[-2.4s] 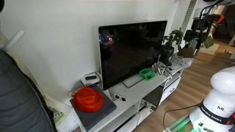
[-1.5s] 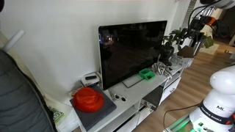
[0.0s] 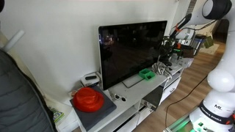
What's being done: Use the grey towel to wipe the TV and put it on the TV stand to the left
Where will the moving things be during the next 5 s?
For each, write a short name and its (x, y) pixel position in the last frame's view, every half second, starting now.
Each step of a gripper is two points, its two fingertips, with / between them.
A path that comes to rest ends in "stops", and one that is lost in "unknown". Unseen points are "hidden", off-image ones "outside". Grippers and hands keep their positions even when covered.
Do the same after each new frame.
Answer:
gripper: (178, 59)/(169, 58) (176, 59)/(168, 58) (171, 65)/(163, 64) (168, 68)/(161, 67) (166, 69)/(159, 68) (163, 71)/(156, 71) (163, 73)/(156, 72) (160, 72)/(157, 72) (158, 72)/(157, 72) (160, 70)/(159, 70) (161, 66)/(160, 66)

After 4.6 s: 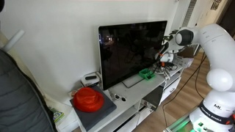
grey and white striped towel: (161, 70) (161, 68) (160, 67) (160, 66) (160, 67) (157, 66) (141, 69) (134, 71) (135, 66) (134, 68) (133, 69)
gripper: (160, 69)/(160, 69) (161, 65)/(161, 65) (162, 62)/(161, 62) (162, 62)/(162, 62) (162, 62)/(162, 62) (159, 61)/(158, 62) (140, 65)/(140, 66) (135, 65)/(135, 65) (138, 60)/(138, 61) (136, 62)/(136, 63) (134, 63)/(134, 64)

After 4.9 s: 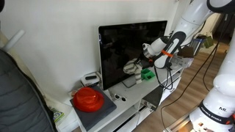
grey and white striped towel: (133, 69) (132, 70) (132, 73) (134, 73) (136, 72) (136, 72) (131, 76) (127, 79) (128, 78) (134, 73) (137, 70)
gripper: (134, 63)/(134, 64) (133, 64)/(132, 65) (132, 67)/(132, 68) (134, 67)/(133, 67) (139, 65)/(139, 65) (137, 66)/(137, 66) (129, 71)/(129, 71) (123, 74)/(123, 75) (126, 72)/(126, 72) (134, 66)/(134, 67) (138, 64)/(138, 64)

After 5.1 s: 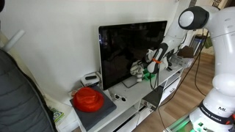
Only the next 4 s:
grey and white striped towel: (137, 70) (133, 74) (128, 77) (127, 81) (130, 82) (127, 86) (122, 93) stops
gripper: (138, 64)/(137, 64) (129, 68)/(129, 69) (124, 72)/(123, 73) (127, 76)/(126, 77) (129, 78)/(129, 79) (126, 79)/(126, 79) (126, 76)/(125, 80) (135, 67)/(133, 74) (138, 60)/(135, 67)

